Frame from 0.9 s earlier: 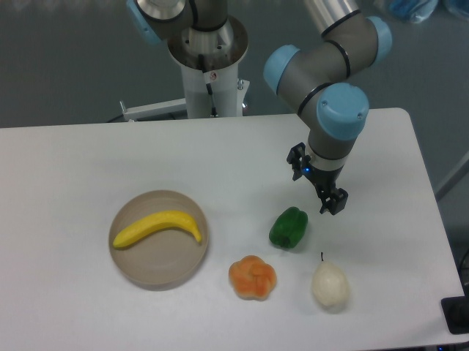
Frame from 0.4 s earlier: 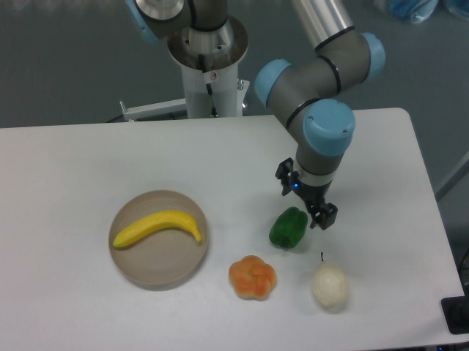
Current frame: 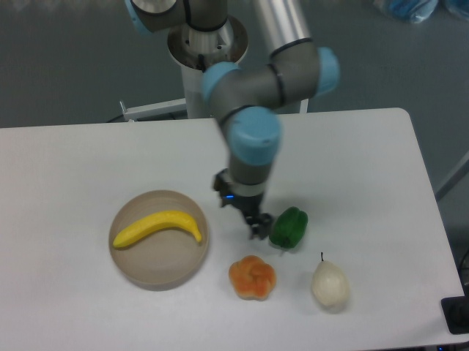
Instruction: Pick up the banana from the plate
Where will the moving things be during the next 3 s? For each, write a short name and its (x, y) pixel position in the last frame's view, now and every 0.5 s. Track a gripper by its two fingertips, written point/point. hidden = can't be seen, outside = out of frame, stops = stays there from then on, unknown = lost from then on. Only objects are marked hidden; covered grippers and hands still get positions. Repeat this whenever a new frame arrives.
yellow banana: (157, 225) (157, 225) (157, 225) (158, 225) (168, 220) (203, 215) (251, 210)
gripper: (255, 236)/(227, 207) (179, 227)/(157, 197) (161, 232)/(141, 203) (153, 231)/(145, 219) (150, 226)/(147, 222) (196, 220)/(192, 217) (240, 215)/(236, 212)

